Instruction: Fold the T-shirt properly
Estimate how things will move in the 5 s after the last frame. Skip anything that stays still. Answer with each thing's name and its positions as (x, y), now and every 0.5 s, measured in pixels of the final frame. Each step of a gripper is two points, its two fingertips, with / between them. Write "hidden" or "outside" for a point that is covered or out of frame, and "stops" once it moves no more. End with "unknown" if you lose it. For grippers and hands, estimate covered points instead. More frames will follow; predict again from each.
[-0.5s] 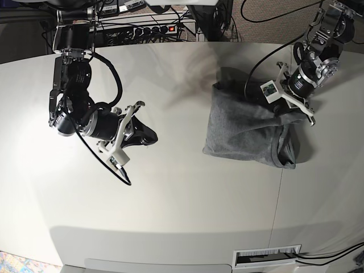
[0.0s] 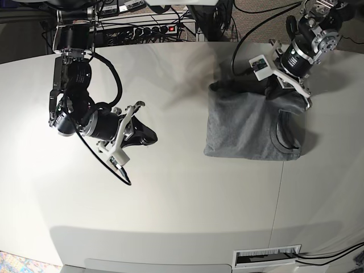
grey T-shirt: (254, 122) (258, 118) (261, 114) (262, 113) (262, 113) (262, 110) (269, 113) (279, 116) (289, 120) stops
robot's left gripper: (268, 101)/(268, 101) (273, 84)/(272, 83) (297, 96)/(290, 83) (279, 101)/(278, 100) (245, 98)/(243, 97) (243, 83)/(242, 81) (268, 76)/(267, 74) (308, 91)/(308, 89) (317, 113)/(316, 111) (320, 121)/(319, 120) (299, 105)/(298, 105)
robot's right gripper: (152, 133)/(152, 133) (152, 133)/(152, 133) (151, 136)/(151, 136) (151, 137)/(151, 138) (156, 138)/(156, 139) (162, 139)/(162, 139) (160, 142)/(159, 142) (160, 142)/(159, 142) (159, 140)/(159, 140) (154, 137)/(154, 138) (150, 137)/(150, 137)

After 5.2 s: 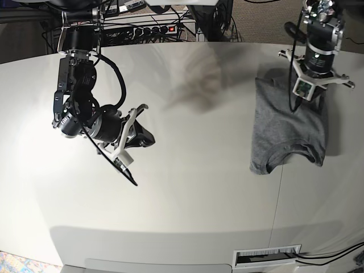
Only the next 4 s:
robot's left gripper: (309, 103)/(308, 103) (326, 82)/(326, 82) (316, 51)/(316, 51) (310, 23)/(310, 23) outside outside outside outside (232, 6)/(232, 6)
robot's right gripper: (149, 135)/(149, 135) (127, 117)/(127, 117) (88, 89)/(88, 89) (72, 44)/(71, 44) (84, 3)/(84, 3) outside outside outside outside

